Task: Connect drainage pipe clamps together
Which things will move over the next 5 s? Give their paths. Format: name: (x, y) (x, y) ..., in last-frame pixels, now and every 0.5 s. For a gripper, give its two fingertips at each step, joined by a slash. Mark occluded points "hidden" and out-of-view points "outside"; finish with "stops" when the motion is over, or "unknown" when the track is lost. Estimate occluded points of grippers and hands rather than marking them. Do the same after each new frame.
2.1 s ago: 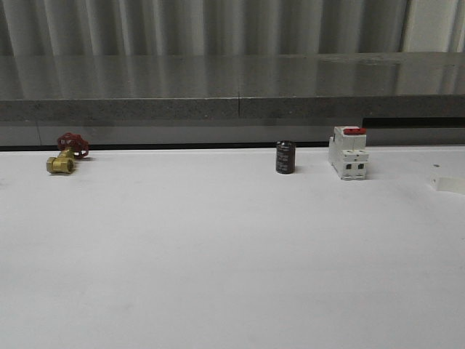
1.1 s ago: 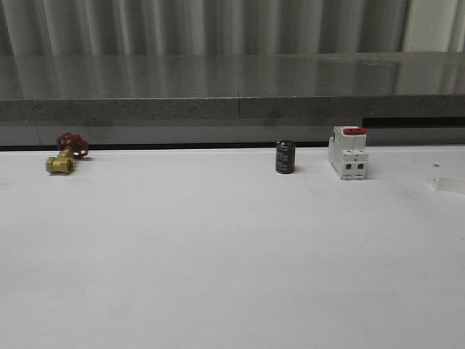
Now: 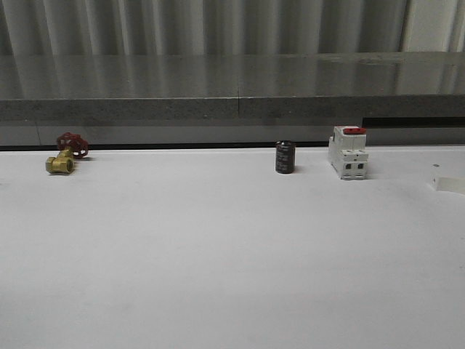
white half-ring pipe clamp: hidden hidden hidden hidden hidden hidden (70, 135) (150, 144) (163, 207) (163, 215) (163, 224)
robot's left gripper: outside outside outside outside outside outside (34, 137)/(49, 138) (119, 153)/(135, 154) (130, 210)/(146, 211) (123, 211)/(159, 212) (101, 107)/(117, 109)

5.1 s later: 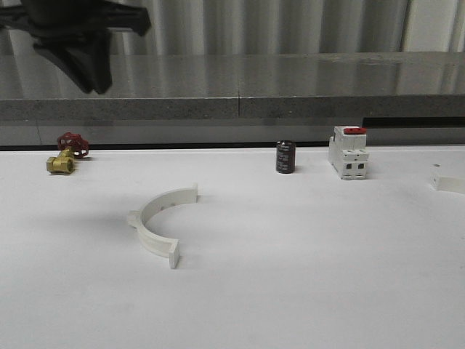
white half-ring pipe clamp: (461, 188) (461, 188) (461, 188) (461, 188) (461, 188) (461, 188) (461, 188) (461, 188) (461, 188) (461, 187) (450, 173)
robot's left gripper: (86, 82)/(91, 82) outside outside outside outside stops

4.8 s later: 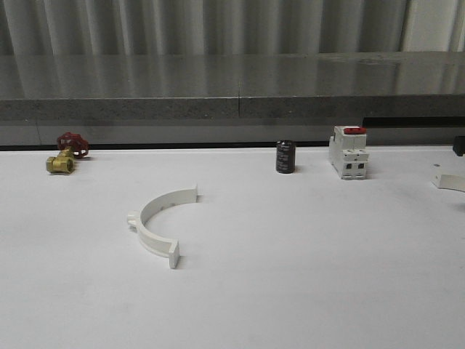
white half-ring pipe clamp: (461, 185) (433, 154) (316, 176) (248, 208) (220, 222) (219, 224) stops
robot's right gripper: outside outside (336, 180)/(357, 182) (259, 218)/(278, 220) (237, 230)/(256, 233) (234, 222)/(251, 224) (220, 224)/(264, 231) (264, 149)/(294, 144) (423, 84)/(423, 84) outside outside

